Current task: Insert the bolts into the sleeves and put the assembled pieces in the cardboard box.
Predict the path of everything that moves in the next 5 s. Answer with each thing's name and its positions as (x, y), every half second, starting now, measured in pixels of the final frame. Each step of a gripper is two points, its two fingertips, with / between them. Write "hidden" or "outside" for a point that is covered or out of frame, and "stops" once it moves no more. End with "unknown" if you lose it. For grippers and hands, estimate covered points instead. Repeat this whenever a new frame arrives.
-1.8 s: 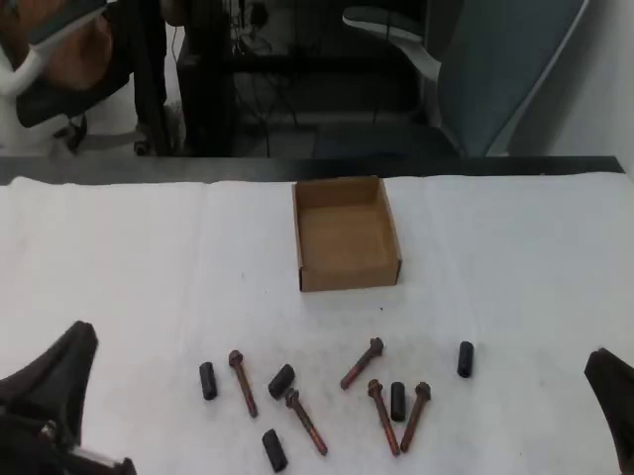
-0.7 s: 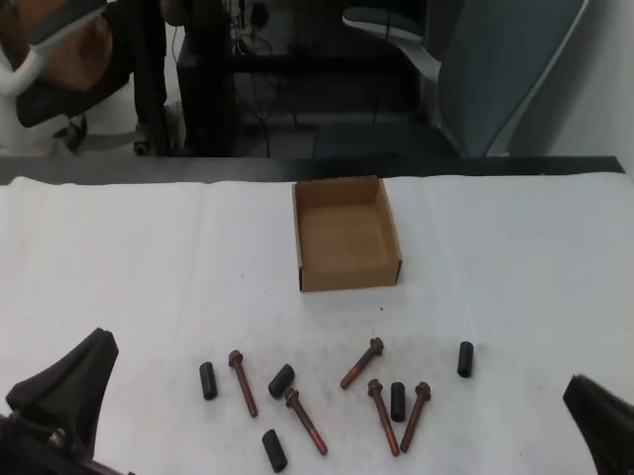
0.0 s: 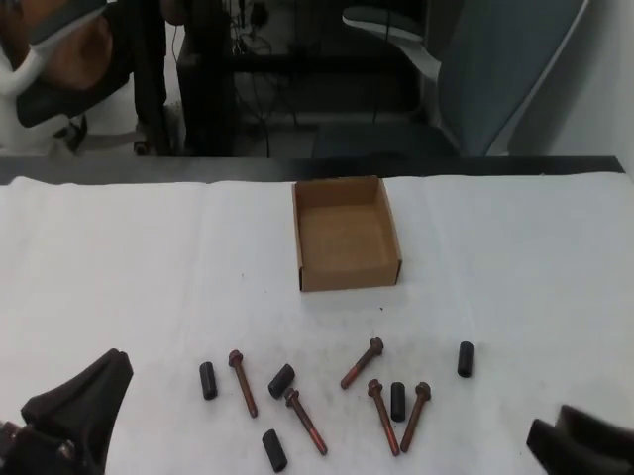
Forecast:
black sleeve: (208, 381) (208, 381) (206, 381) (205, 381) (204, 381) (204, 381) hidden hidden (364, 372) (364, 339) (369, 318)
rusty bolt: (415, 417) (415, 417) (415, 417) (415, 417) (415, 417) (413, 417) (426, 329) (430, 254) (398, 238) (385, 248) (385, 251)
left gripper: (114, 349)/(130, 363) (149, 348)/(178, 348) (165, 362)/(196, 360) (182, 376)/(215, 371) (191, 381)/(218, 378) (192, 381)/(217, 378) (238, 314)/(259, 320) (293, 279)/(311, 296) (362, 346)/(383, 374) (362, 313)/(384, 337) (366, 291)/(389, 317)
right gripper: (532, 430)/(565, 408) (525, 381)/(579, 368) (483, 381)/(534, 378) (441, 381)/(489, 388) (414, 385)/(463, 406) (409, 399)/(430, 407) (423, 304)/(439, 298) (427, 222)/(440, 205) (390, 205)/(408, 184) (379, 213)/(400, 188) (381, 214)/(403, 193)

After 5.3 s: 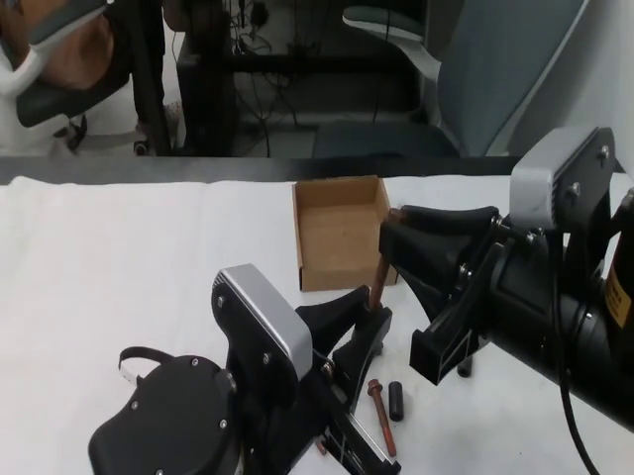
black sleeve: (369, 317) (360, 302) hidden hidden hidden (347, 224) (347, 224) (347, 224) (347, 224) hidden hidden
rusty bolt: (384, 261) (362, 295) (352, 243) (357, 189) (357, 198) (359, 216) (359, 216) (359, 216) (359, 216) hidden hidden
black sleeve: (466, 359) (466, 359) (466, 359) (466, 359) hidden hidden hidden hidden hidden (463, 399) (462, 381)
rusty bolt: hidden hidden hidden (243, 382) (243, 382) (243, 382) (243, 382) (244, 379) (249, 362) (350, 234) (398, 233)
left gripper: (366, 289)/(389, 314) (356, 275)/(380, 297) (346, 220)/(368, 237) (353, 169)/(372, 183) (349, 171)/(373, 185) (325, 158)/(361, 173) (261, 281)/(308, 283) (214, 375)/(264, 366) (234, 351)/(257, 347) (336, 199)/(355, 208) (381, 188)/(403, 203)
right gripper: (381, 229)/(403, 209) (365, 247)/(410, 214) (408, 276)/(452, 262) (447, 339)/(482, 348) (445, 364)/(486, 368) (459, 322)/(482, 325) (475, 294)/(495, 284) (485, 268)/(502, 249) (476, 252)/(483, 235) (454, 373)/(467, 346) (446, 387)/(462, 356)

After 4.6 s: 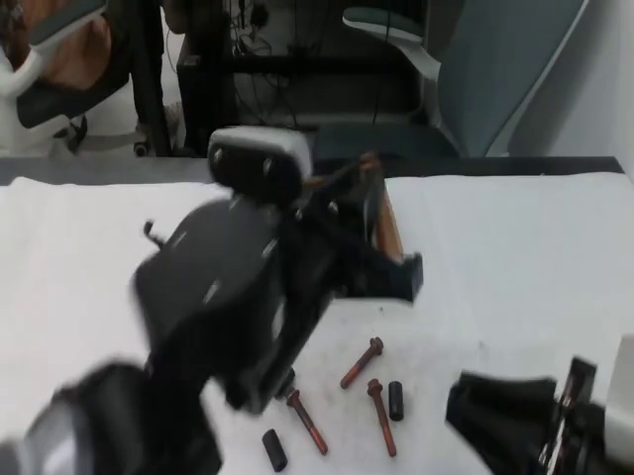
black sleeve: (463, 399) (462, 377) (461, 354) (454, 350) (448, 345) (445, 344) (443, 344) (464, 313) (540, 235) (595, 166) hidden
rusty bolt: (375, 203) (403, 240) (431, 278) (430, 275) (428, 272) (422, 336) (415, 417) (444, 438) (455, 439) (456, 438) (488, 446)
black sleeve: (396, 401) (396, 401) (396, 401) (396, 401) (396, 401) hidden hidden hidden (398, 388) hidden hidden
left gripper: (361, 162)/(380, 174) (386, 194)/(409, 210) (412, 227)/(438, 246) (413, 222)/(440, 243) (415, 217)/(441, 239) (419, 218)/(441, 239) (425, 220)/(440, 239) (409, 272)/(421, 285) (407, 298)/(435, 309) (414, 383)/(464, 401) (416, 426)/(470, 444)
right gripper: (449, 404)/(464, 375) (445, 383)/(462, 351) (441, 362)/(461, 327) (434, 359)/(454, 323) (427, 355)/(447, 318) (425, 355)/(445, 318) (423, 356)/(443, 318) (445, 317)/(468, 288) (520, 235)/(553, 215) (580, 166)/(615, 146) outside

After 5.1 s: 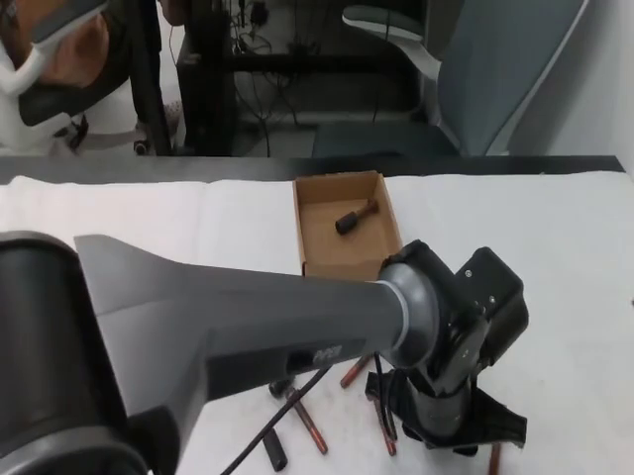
black sleeve: hidden hidden hidden hidden (575, 271) (487, 349) (429, 380) (433, 359) (430, 354) (452, 300) hidden
rusty bolt: (496, 447) (480, 449) (481, 444) (466, 412) (405, 271) (399, 225) (419, 288) (408, 309) (423, 339) (452, 306) (399, 217)
left gripper: (416, 431)/(470, 449) (439, 428)/(512, 445) (455, 422)/(500, 431) (455, 387)/(477, 390) (390, 236)/(413, 246) (369, 178)/(395, 200) (389, 229)/(416, 260) (378, 250)/(403, 280) (396, 287)/(421, 321) (338, 220)/(398, 283) (274, 276)/(339, 337)
right gripper: outside (617, 178)/(632, 151) (616, 178)/(632, 151) (608, 194)/(630, 166) (556, 276)/(586, 245) (467, 354)/(489, 322) (407, 382)/(427, 348) (408, 361)/(429, 324) (406, 357)/(428, 317) (433, 298)/(457, 268) (387, 217)/(405, 199)

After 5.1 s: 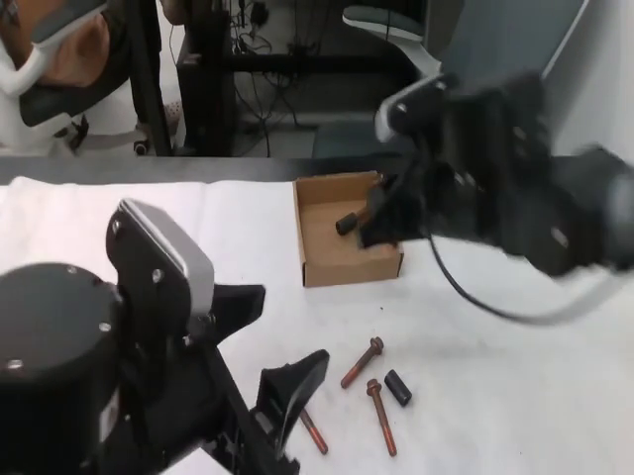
rusty bolt: (384, 198) (330, 251) (325, 241) stops
black sleeve: hidden (274, 450) (274, 450) hidden (259, 458) (259, 458) (279, 421) (313, 360) (328, 337) (333, 333) (334, 333)
rusty bolt: (382, 417) (382, 417) (382, 417) (382, 417) (382, 417) (381, 415) (377, 351) (371, 246) (338, 278) (327, 279) (324, 274)
left gripper: (263, 295)/(326, 354) (226, 372)/(292, 407) (197, 445)/(278, 458) (216, 454)/(270, 460) (235, 459)/(270, 460) (243, 460)/(271, 459) (266, 420)/(293, 427) (304, 353)/(328, 372) (319, 328)/(344, 347) (323, 325)/(349, 343) (324, 325)/(350, 344)
right gripper: (374, 200)/(390, 185) (331, 205)/(363, 201) (353, 210)/(383, 217) (364, 339)/(405, 334) (364, 400)/(405, 387) (364, 403)/(391, 393) (363, 337)/(382, 325) (359, 230)/(374, 208) (325, 258)/(345, 233) (314, 259)/(336, 236) (309, 256)/(333, 233)

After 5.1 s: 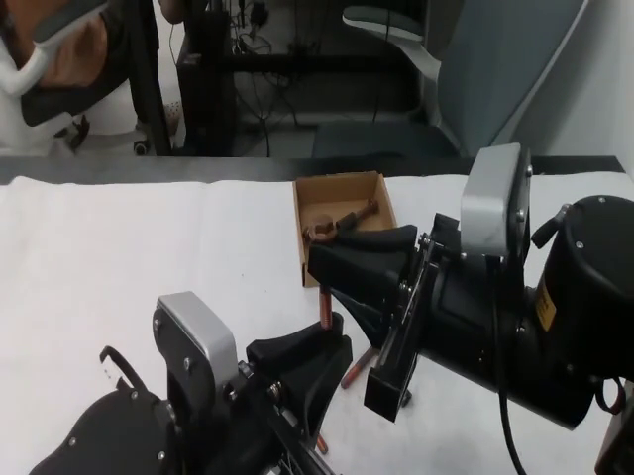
black sleeve: (333, 332) (330, 328) (320, 305) (327, 230) hidden (350, 213) (350, 241) hidden hidden hidden hidden
rusty bolt: (324, 274) (329, 272) (321, 295) (329, 226) (342, 203) (353, 208) (355, 231) hidden hidden hidden hidden
black sleeve: (398, 388) (398, 388) (398, 388) (398, 388) hidden hidden hidden hidden hidden (483, 309) (441, 352)
rusty bolt: (363, 362) (363, 362) (363, 362) (363, 362) (363, 362) (363, 362) (363, 362) (363, 363) (363, 363) (364, 363) (385, 230)
left gripper: (323, 324)/(349, 342) (321, 318)/(347, 336) (310, 294)/(336, 317) (330, 208)/(351, 223) (337, 184)/(359, 203) (327, 183)/(364, 194) (327, 201)/(369, 210) (339, 252)/(372, 261) (351, 302)/(376, 312) (364, 353)/(380, 363) (383, 197)/(405, 215)
right gripper: (309, 257)/(334, 234) (314, 249)/(338, 226) (310, 284)/(338, 248) (390, 324)/(426, 298) (381, 389)/(414, 398) (394, 376)/(416, 387) (412, 287)/(429, 269) (434, 298)/(451, 282) (455, 308)/(473, 294) (477, 319)/(494, 307) (435, 369)/(450, 348)

